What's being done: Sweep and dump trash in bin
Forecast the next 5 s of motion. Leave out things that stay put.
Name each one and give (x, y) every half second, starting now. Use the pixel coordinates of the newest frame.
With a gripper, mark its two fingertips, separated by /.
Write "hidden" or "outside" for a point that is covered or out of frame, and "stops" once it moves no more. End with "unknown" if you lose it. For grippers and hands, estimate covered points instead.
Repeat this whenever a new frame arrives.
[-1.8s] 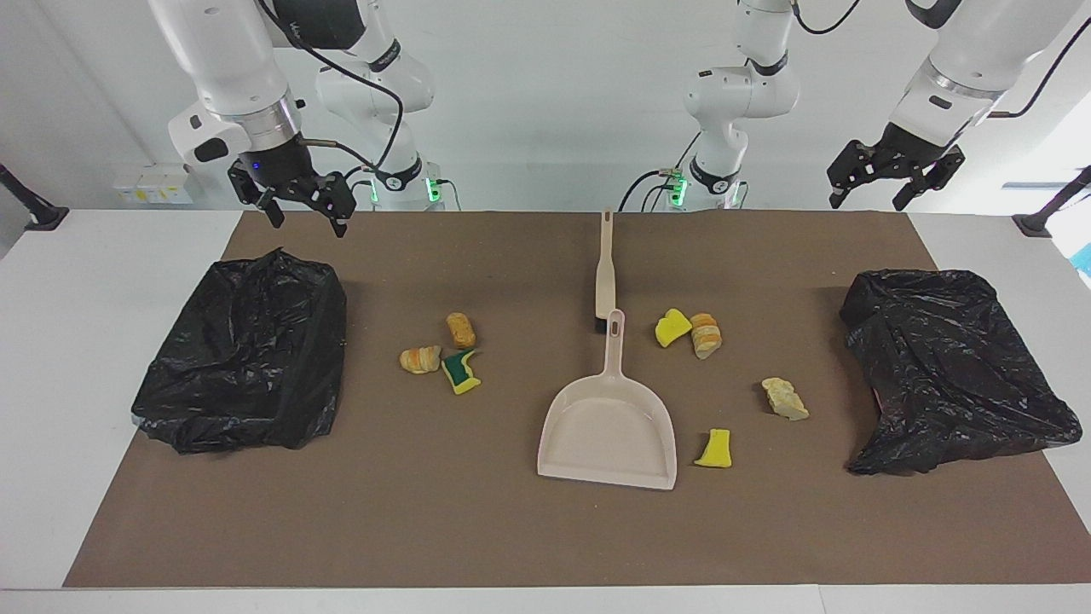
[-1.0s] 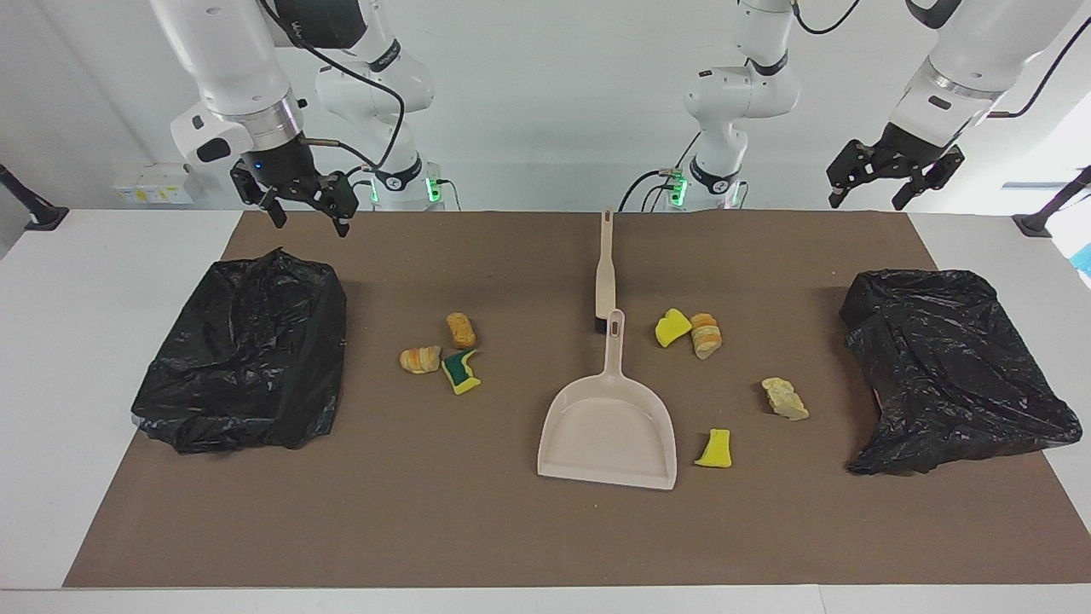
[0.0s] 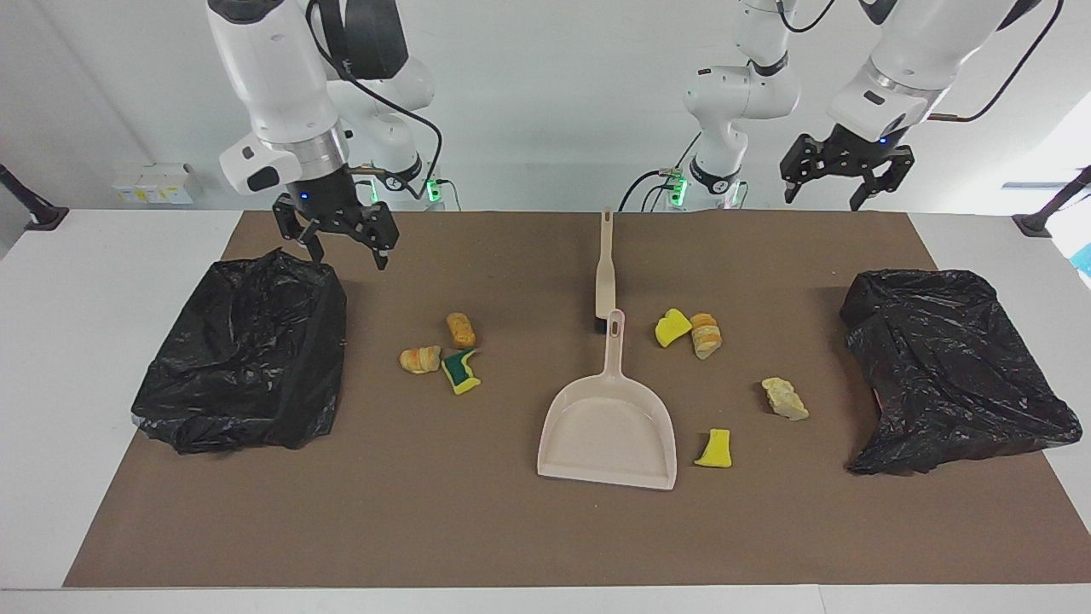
beige hand brush: (605, 276) (605, 276) (605, 276) hidden hidden hidden hidden hidden (632, 280) (673, 287) (745, 311)
robot's left gripper: (791, 199)/(851, 205) (699, 182)/(755, 188) (625, 207)/(673, 212) (589, 226)/(631, 232) (580, 237)/(620, 242) (594, 245)/(609, 247) (597, 247)/(609, 248) (599, 246)/(610, 247) (613, 242)/(625, 243) (662, 245)/(674, 246) (732, 264)/(745, 265)
robot's right gripper: (323, 261)/(382, 267) (419, 311)/(475, 316) (508, 356)/(563, 361) (577, 357)/(629, 358) (593, 345)/(643, 345) (586, 342)/(631, 342) (601, 353)/(624, 352) (603, 354)/(620, 354) (574, 361)/(590, 357) (538, 385)/(551, 374) (513, 385)/(520, 371)

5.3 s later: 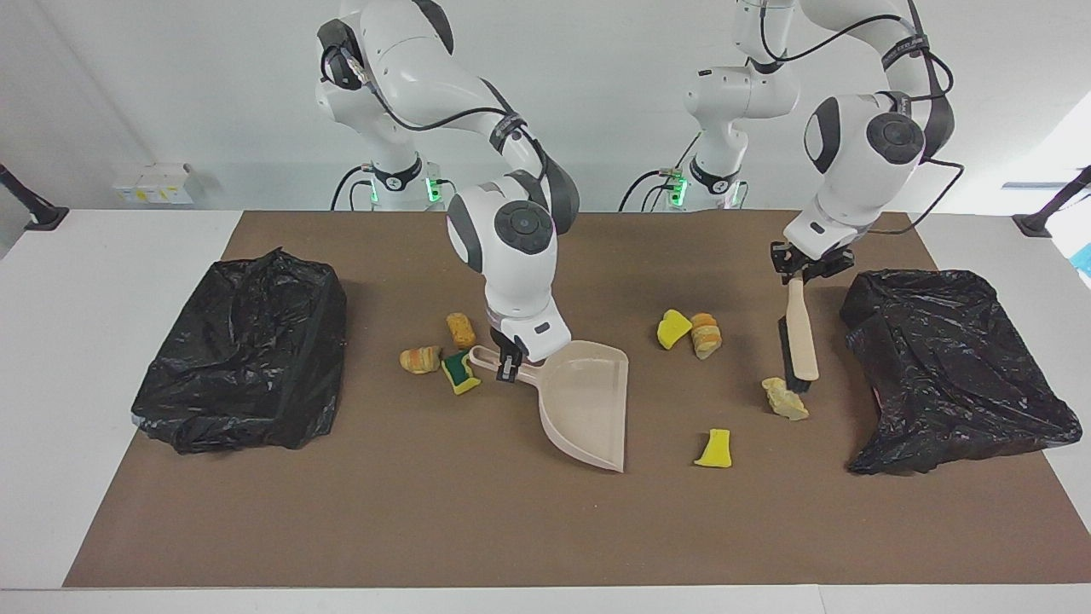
beige dustpan: (580, 397) (583, 379) stops
beige hand brush: (798, 331) (818, 364) (773, 379) (713, 367) (697, 352) (705, 358) (715, 373) (692, 342) (737, 331) (755, 309) (708, 297)
pale bread piece: (784, 397) (786, 397) (748, 396) (688, 376) (656, 360) (649, 356) stops
yellow sponge wedge: (714, 449) (714, 449) (714, 449) (709, 446) (707, 445) (697, 440) (683, 432) (671, 422) stops
robot's left gripper: (784, 281)/(798, 282) (805, 319)/(818, 319) (764, 337)/(777, 338) (713, 323)/(726, 326) (692, 298)/(705, 302) (746, 329)/(761, 332) (728, 326)/(741, 330) (697, 287)/(710, 293) (746, 279)/(760, 281) (737, 263)/(749, 259) (671, 265)/(680, 259)

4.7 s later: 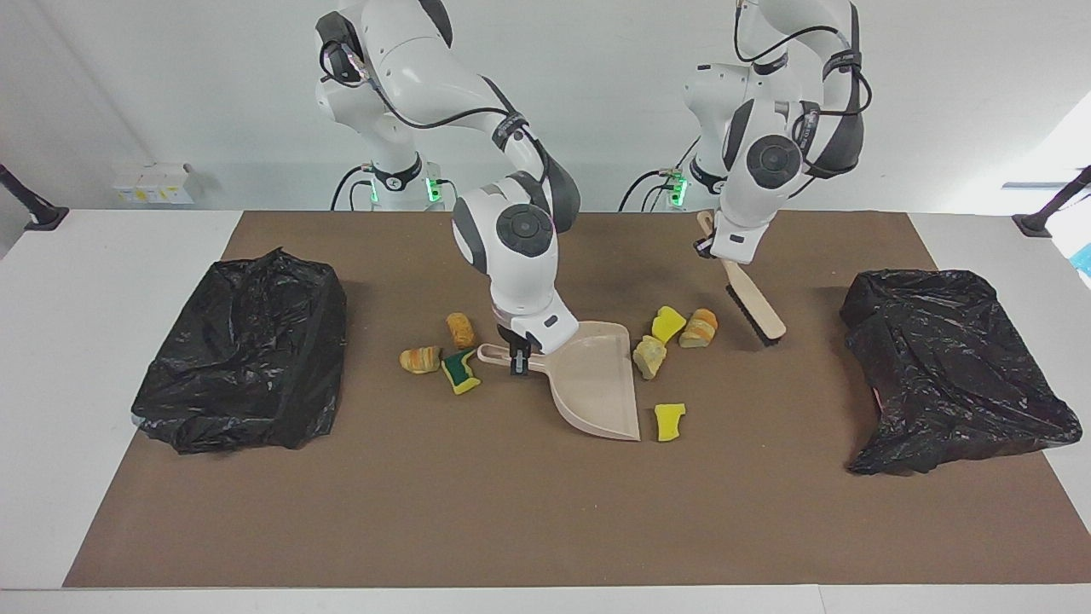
beige dustpan: (588, 375) (591, 375) (592, 375) (592, 375) (592, 375) (592, 375) (592, 375) (592, 375) (592, 378) (537, 376) (427, 366)
beige hand brush: (747, 292) (674, 302) (642, 340) (639, 344) (707, 363) (699, 370) (627, 346) (643, 349) (680, 345) (663, 325) (622, 296)
yellow sponge chunk: (668, 322) (650, 324) (602, 356) (590, 355) (590, 355) (590, 355) (579, 348) (578, 348) (578, 351) (529, 344) (427, 330)
orange striped bread piece: (699, 329) (681, 342) (646, 387) (645, 384) (653, 380) (653, 380) (605, 361) (604, 363) (607, 366) (561, 364) (457, 355)
pale bread piece: (649, 356) (643, 356) (624, 389) (622, 389) (624, 389) (624, 389) (576, 378) (573, 378) (573, 382) (518, 377) (405, 363)
yellow sponge wedge: (668, 420) (668, 420) (668, 420) (668, 420) (668, 420) (668, 420) (593, 404) (591, 404) (592, 407) (534, 406) (414, 396)
robot's left gripper: (713, 256)/(724, 251) (635, 277)/(644, 270) (600, 307)/(610, 303) (605, 303)/(617, 299) (679, 319)/(691, 316) (683, 322)/(696, 322) (628, 298)/(640, 301) (635, 299)/(647, 301) (669, 297)/(683, 297) (650, 286)/(663, 285) (597, 250)/(609, 249)
robot's right gripper: (519, 371)/(520, 356) (520, 372)/(521, 357) (521, 372)/(522, 357) (521, 372)/(522, 357) (522, 372)/(522, 357) (522, 372)/(523, 357) (522, 372)/(522, 357) (521, 372)/(522, 357) (522, 375)/(523, 360) (472, 367)/(476, 351) (338, 339)/(349, 323)

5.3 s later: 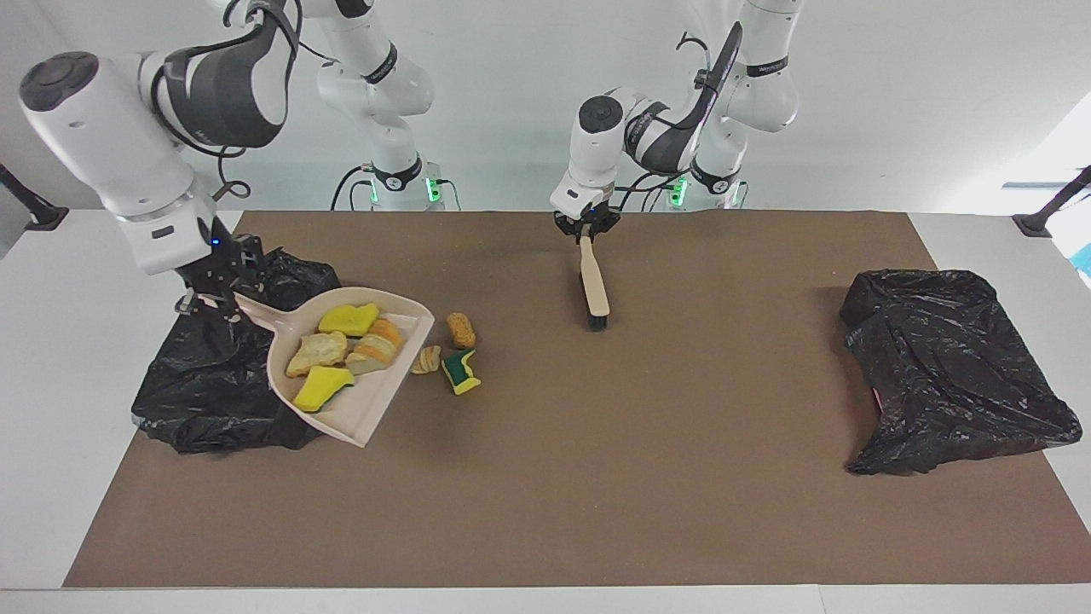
beige dustpan: (343, 358) (253, 328) (210, 302) (198, 298) (193, 300) (184, 298) (161, 287) (147, 279) (156, 280) (186, 289) (290, 331)
yellow sponge chunk: (348, 319) (261, 293) (213, 271) (198, 269) (206, 275) (213, 280) (214, 279) (229, 299) (239, 312) (239, 312) hidden
orange striped bread piece: (375, 346) (287, 319) (241, 295) (231, 291) (260, 300) (261, 308) (259, 310) (260, 310) (261, 310) (261, 310) hidden
pale bread piece: (317, 351) (229, 324) (183, 300) (183, 300) (227, 312) (255, 331) (262, 338) (262, 338) (262, 338) (262, 338) hidden
yellow sponge wedge: (321, 387) (232, 357) (192, 328) (200, 327) (246, 344) (265, 359) (269, 363) (269, 363) (269, 363) (269, 363) hidden
robot's left gripper: (576, 243)/(587, 242) (580, 258)/(613, 254) (657, 295)/(701, 292) (765, 283)/(814, 283) (806, 243)/(861, 244) (818, 232)/(874, 235) (821, 232)/(877, 234) (822, 231)/(879, 234) (810, 222)/(868, 227) (831, 221)/(891, 228) (828, 221)/(887, 228)
robot's right gripper: (253, 325)/(266, 308) (153, 303)/(167, 288) (109, 270)/(121, 255) (97, 275)/(106, 259) (101, 284)/(105, 267) (91, 282)/(93, 264) (62, 258)/(65, 240) (54, 244)/(58, 225) (54, 238)/(58, 219) (105, 232)/(115, 216) (206, 257)/(226, 247)

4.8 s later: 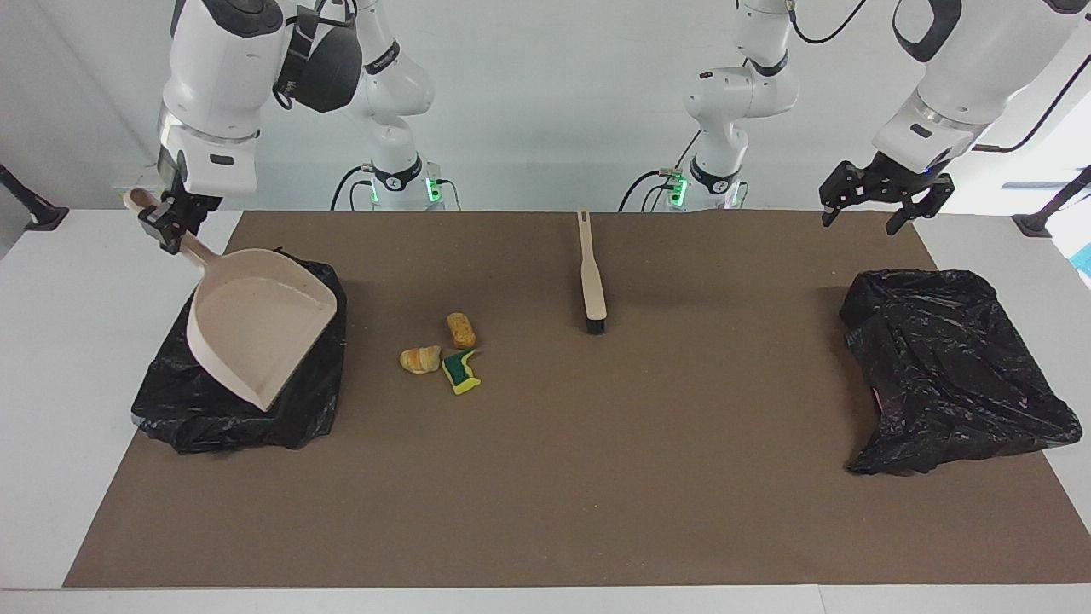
beige dustpan: (254, 317) (346, 353) (453, 396) (544, 414) (582, 423) (594, 430) stops
robot's left gripper: (829, 222)/(889, 229) (827, 220)/(886, 227) (825, 220)/(884, 227) (824, 221)/(883, 228) (823, 221)/(882, 228) (823, 221)/(882, 229) (816, 223)/(875, 231) (792, 244)/(850, 250) (730, 290)/(786, 294) (648, 351)/(699, 345) (577, 385)/(624, 373)
robot's right gripper: (170, 249)/(187, 237) (300, 273)/(321, 267) (431, 313)/(450, 310) (528, 331)/(546, 330) (567, 348)/(585, 346) (574, 353)/(591, 352) (573, 358)/(590, 357) (560, 362)/(593, 360) (529, 328)/(577, 326) (544, 247)/(593, 246) (546, 234)/(590, 231)

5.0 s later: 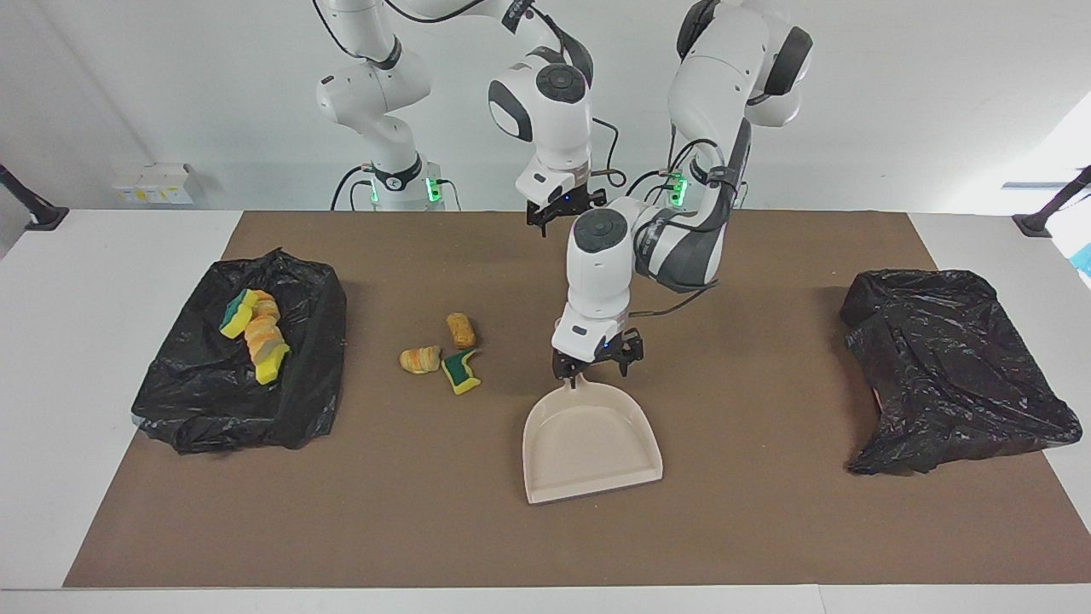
beige dustpan: (590, 435) (587, 432) (586, 432) (588, 430) (603, 436) (607, 441) (616, 430) (618, 409) (615, 383) (602, 364) (576, 354)
beige hand brush: hidden hidden (592, 276) (590, 276) hidden (510, 275) (443, 289) (406, 310) (392, 333) (420, 339) (507, 333)
small croissant piece: (419, 358) (419, 358) (419, 358) (419, 358) (419, 358) (419, 358) (419, 358) (420, 358) (421, 358) (443, 357) (525, 342)
brown nugget: (460, 329) (460, 329) (460, 329) (460, 329) (460, 329) (460, 329) (460, 329) (460, 329) (460, 329) (464, 329) (514, 303)
green and yellow sponge piece: (460, 370) (460, 370) (460, 370) (460, 370) (460, 370) (460, 370) (460, 370) (460, 370) (460, 370) (474, 373) (546, 377)
robot's left gripper: (574, 385)/(621, 374) (564, 389)/(611, 377) (545, 380)/(590, 366) (546, 367)/(568, 360) (573, 363)/(589, 360) (612, 370)/(628, 373) (648, 359)/(663, 367) (660, 345)/(674, 354) (668, 332)/(678, 344) (666, 332)/(671, 345) (638, 329)/(642, 341)
robot's right gripper: (546, 235)/(590, 232) (566, 240)/(606, 238) (567, 241)/(598, 239) (576, 242)/(588, 241) (575, 233)/(587, 233) (526, 234)/(538, 235) (459, 243)/(471, 245) (395, 260)/(408, 262) (399, 285)/(412, 287) (426, 292)/(439, 293) (496, 286)/(509, 286)

